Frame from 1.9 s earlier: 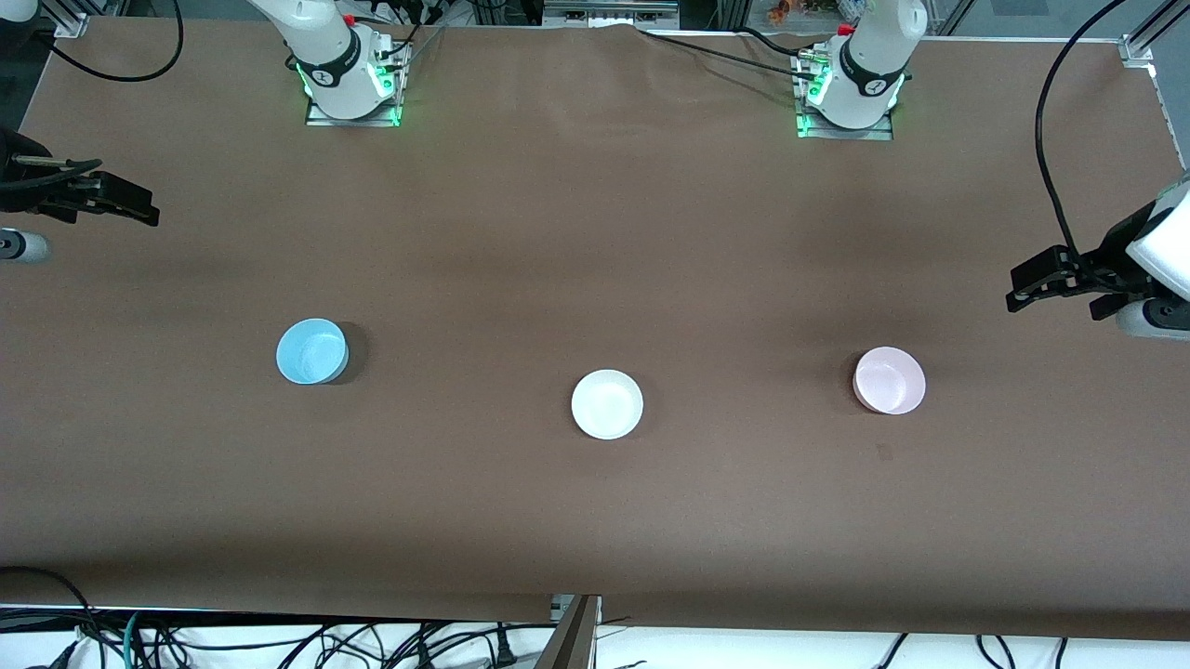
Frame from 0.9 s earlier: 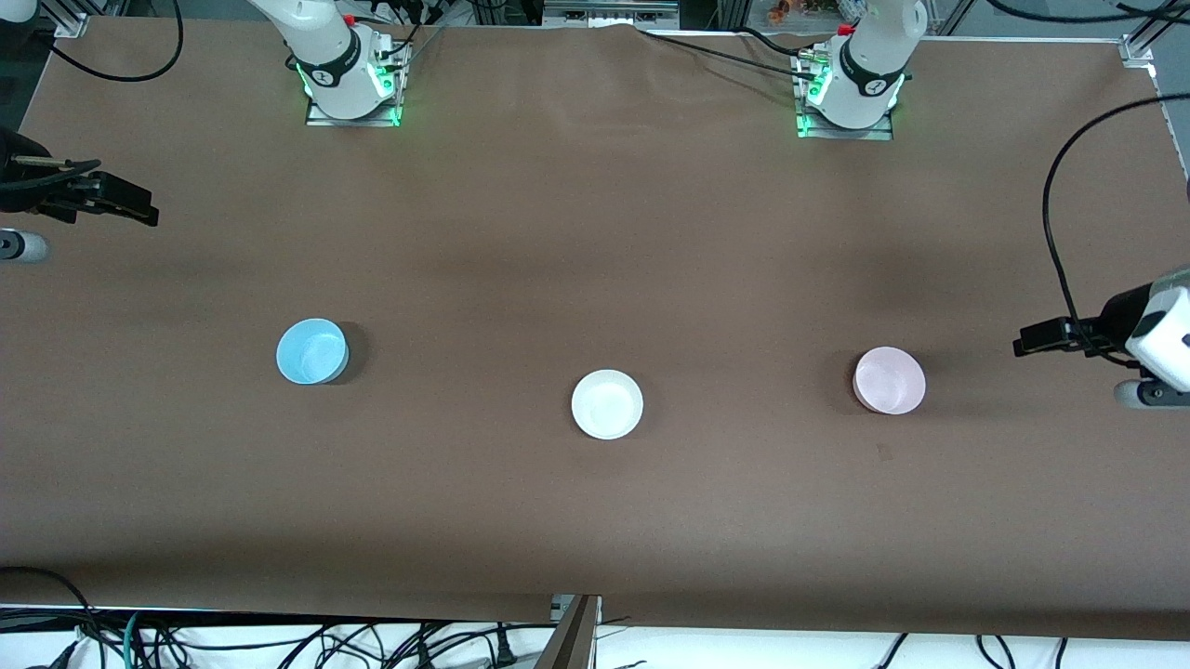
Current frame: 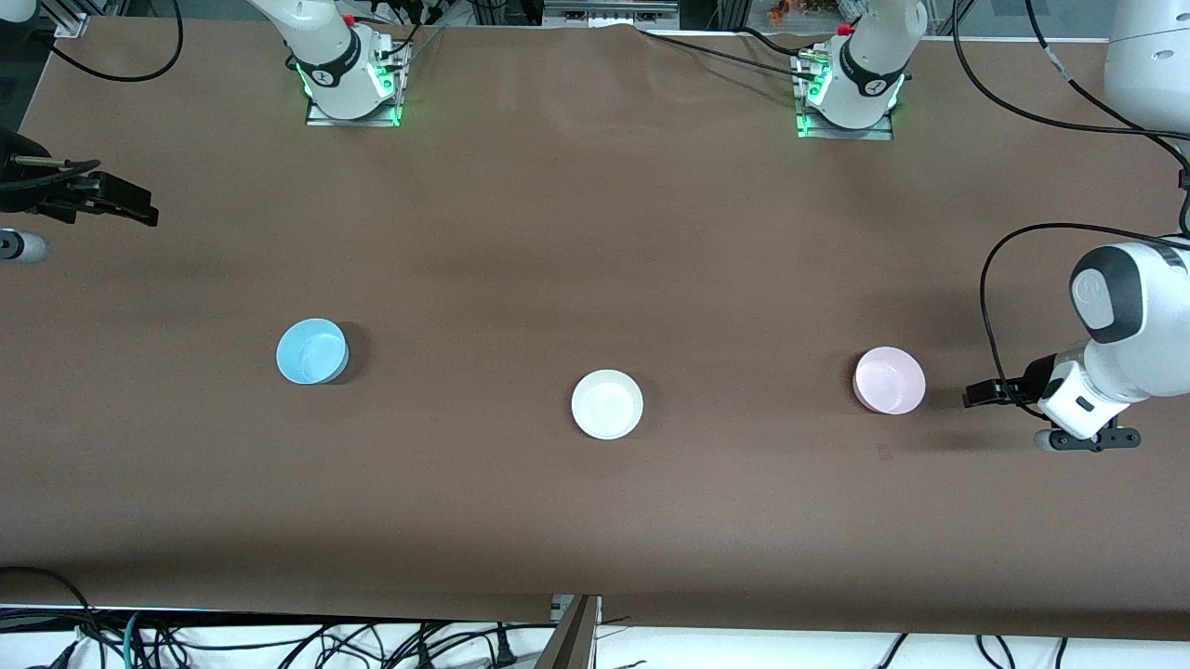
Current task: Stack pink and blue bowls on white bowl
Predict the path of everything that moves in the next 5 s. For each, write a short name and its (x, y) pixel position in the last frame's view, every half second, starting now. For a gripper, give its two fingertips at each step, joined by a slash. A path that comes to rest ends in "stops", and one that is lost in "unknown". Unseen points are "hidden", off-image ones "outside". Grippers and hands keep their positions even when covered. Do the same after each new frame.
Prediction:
robot's left gripper: (967, 402)/(1014, 400) (938, 399)/(980, 395) (908, 383)/(948, 379) (903, 364)/(938, 360) (905, 362)/(933, 359) (910, 367)/(935, 364) (910, 375)/(931, 373) (910, 378)/(927, 377) stops
robot's right gripper: (76, 216)/(151, 219) (78, 219)/(153, 221) (100, 241)/(172, 244) (140, 291)/(204, 294) (189, 338)/(245, 340) (224, 347)/(273, 346) (243, 348)/(286, 345) (248, 352)/(290, 349) (253, 356)/(294, 354) (255, 358)/(292, 355) (266, 358)/(289, 356)

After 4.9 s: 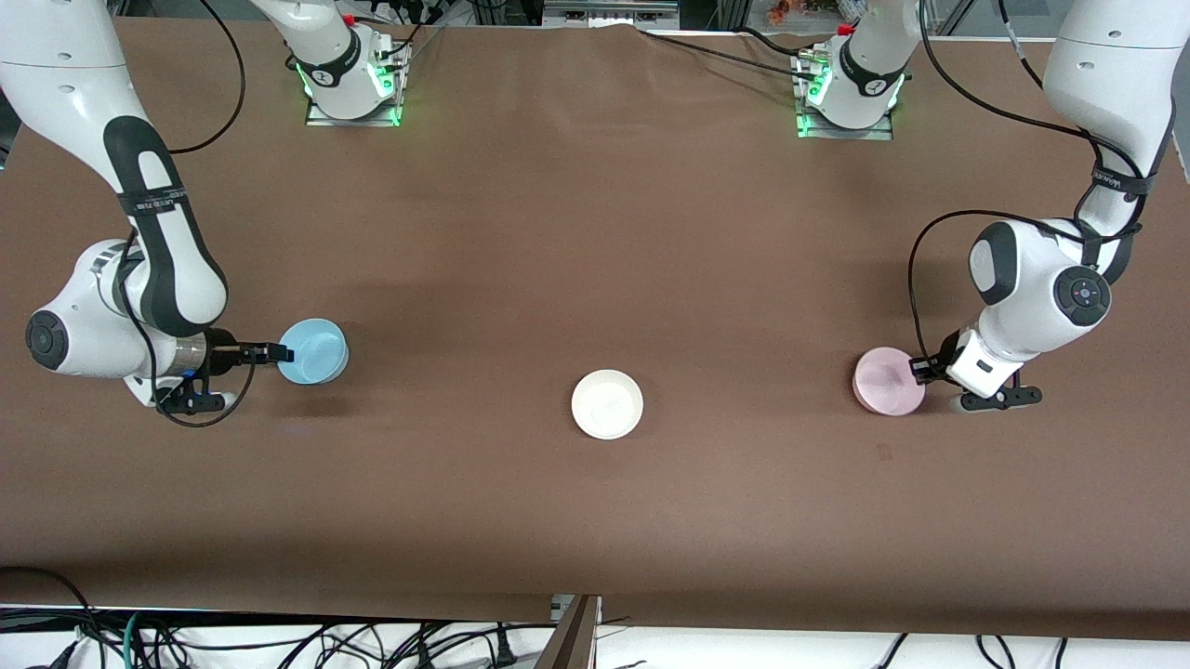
pink bowl: (889, 383) (887, 392) (835, 407) (742, 403) (665, 396) (614, 393) (605, 396) stops
blue bowl: (312, 351) (312, 351) (310, 353) (305, 353) (314, 352) (329, 353) (354, 355) (383, 356) (409, 359) (431, 364) (477, 370)
robot's left gripper: (917, 380)/(921, 380) (917, 389)/(919, 389) (864, 399)/(865, 399) (769, 391)/(770, 390) (676, 381)/(677, 380) (638, 374)/(640, 374) (630, 378)/(631, 377) (634, 381)/(636, 380) (634, 383)/(635, 383) (624, 393)/(642, 381) (636, 407)/(657, 391)
robot's right gripper: (263, 358)/(290, 356) (275, 357)/(285, 357) (281, 355)/(282, 355) (274, 355)/(275, 355) (278, 357)/(279, 357) (294, 357)/(295, 356) (324, 356)/(325, 356) (347, 356)/(348, 356) (377, 354)/(378, 354) (396, 356)/(398, 357) (441, 362)/(443, 363)

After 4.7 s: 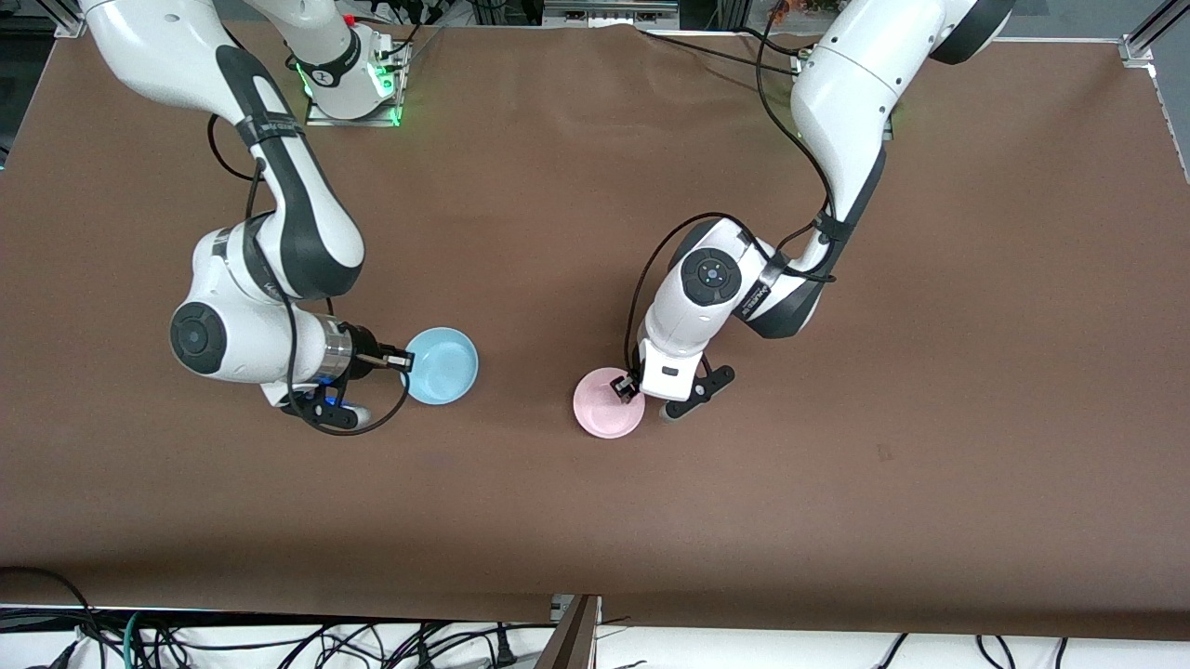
blue bowl: (441, 366) (505, 373) (569, 379) (604, 390) (610, 387) (608, 388) (608, 388) (608, 394) stops
robot's left gripper: (622, 398)/(644, 385) (666, 413)/(687, 397) (821, 407)/(847, 393) (980, 368)/(1012, 362) (1042, 309)/(1085, 306) (1039, 264)/(1082, 263) (1029, 247)/(1074, 247) (1007, 267)/(1054, 269) (990, 259)/(1060, 262) (1000, 269)/(1076, 272) (1007, 287)/(1085, 290)
robot's right gripper: (407, 358)/(408, 359) (476, 363)/(478, 364) (543, 367)/(544, 367) (575, 377)/(576, 378) (582, 374)/(583, 374) (579, 375)/(581, 376) (579, 375)/(580, 376) (579, 377)/(582, 379) (552, 371)/(587, 387) (377, 365)/(434, 363) (218, 324)/(285, 309)

